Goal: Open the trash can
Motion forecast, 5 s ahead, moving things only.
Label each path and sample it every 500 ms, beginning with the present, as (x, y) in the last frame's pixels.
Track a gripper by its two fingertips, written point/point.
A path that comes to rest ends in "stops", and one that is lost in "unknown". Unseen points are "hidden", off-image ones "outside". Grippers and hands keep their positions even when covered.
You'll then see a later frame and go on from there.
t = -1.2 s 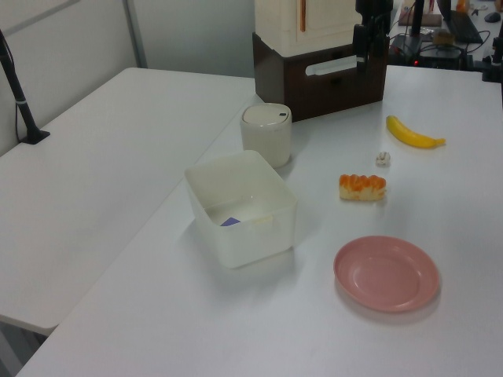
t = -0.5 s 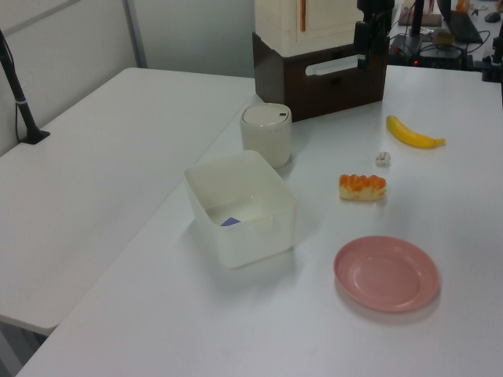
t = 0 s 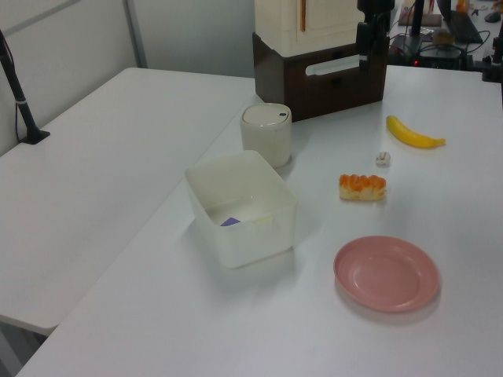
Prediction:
gripper: (378, 56)/(364, 70) (384, 60)/(378, 75) (373, 55)/(360, 69) (368, 60)/(354, 74) (325, 82)/(321, 85) (308, 75)/(307, 75) (294, 94)/(294, 94) (287, 101)/(287, 101) (284, 113)/(284, 113) stops

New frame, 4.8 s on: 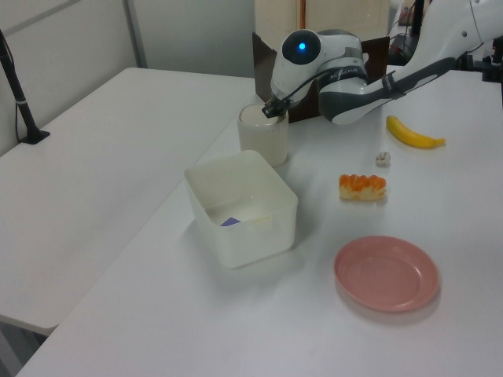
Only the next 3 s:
gripper: (282, 112)/(281, 112) (277, 89)/(276, 89) (322, 81)/(322, 81) (356, 78)/(355, 79) (365, 79)/(363, 81) (366, 77)/(363, 79) (375, 61)/(361, 75)

